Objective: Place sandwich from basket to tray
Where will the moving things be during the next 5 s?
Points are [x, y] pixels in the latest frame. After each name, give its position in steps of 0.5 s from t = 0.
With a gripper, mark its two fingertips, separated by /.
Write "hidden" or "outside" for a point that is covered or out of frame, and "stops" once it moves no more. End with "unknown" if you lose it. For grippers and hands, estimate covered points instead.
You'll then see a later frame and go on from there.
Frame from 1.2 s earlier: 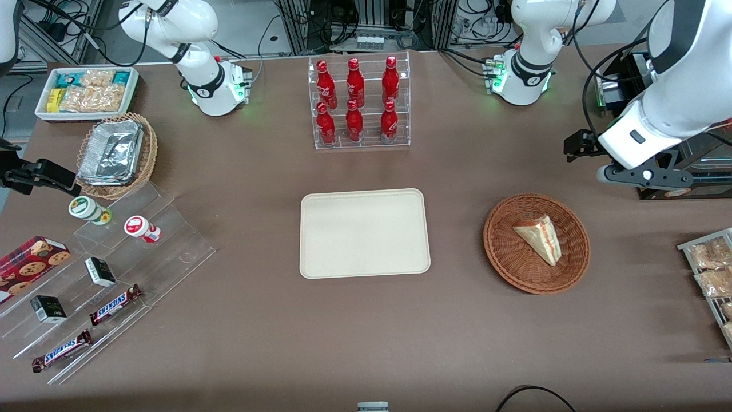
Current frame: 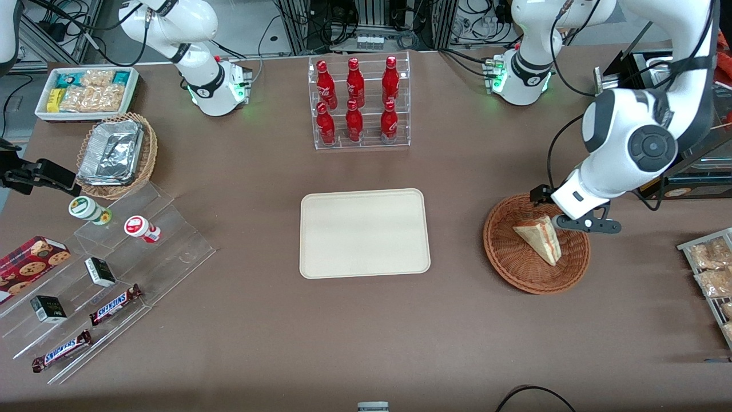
triangular sandwich: [540, 238] [540, 238] [540, 238] [540, 238] [540, 238] [517, 235] [454, 234] [394, 230] [364, 231] stops
gripper: [537, 204]/[573, 208] [534, 222]/[565, 212] [536, 234]/[560, 215] [533, 240]/[555, 221] [535, 236]/[544, 226] [524, 230]/[529, 226] [452, 221]/[459, 219] [390, 216]/[396, 215] [360, 219]/[366, 218] [356, 223]/[365, 221] [342, 224]/[372, 216]

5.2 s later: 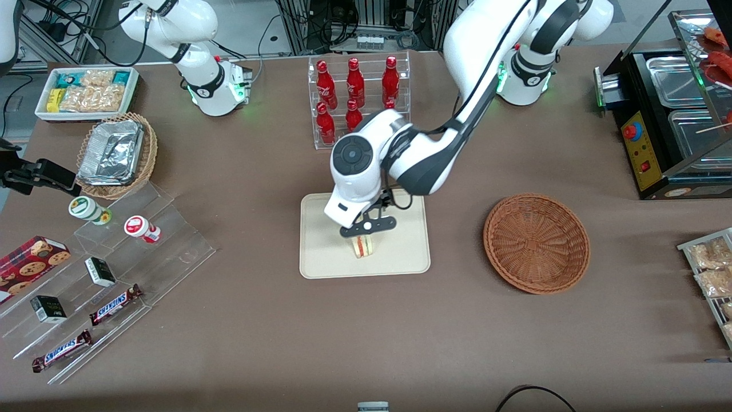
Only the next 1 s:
gripper: [350, 216]/[383, 209] [414, 224]/[450, 218] [486, 222]/[525, 219]

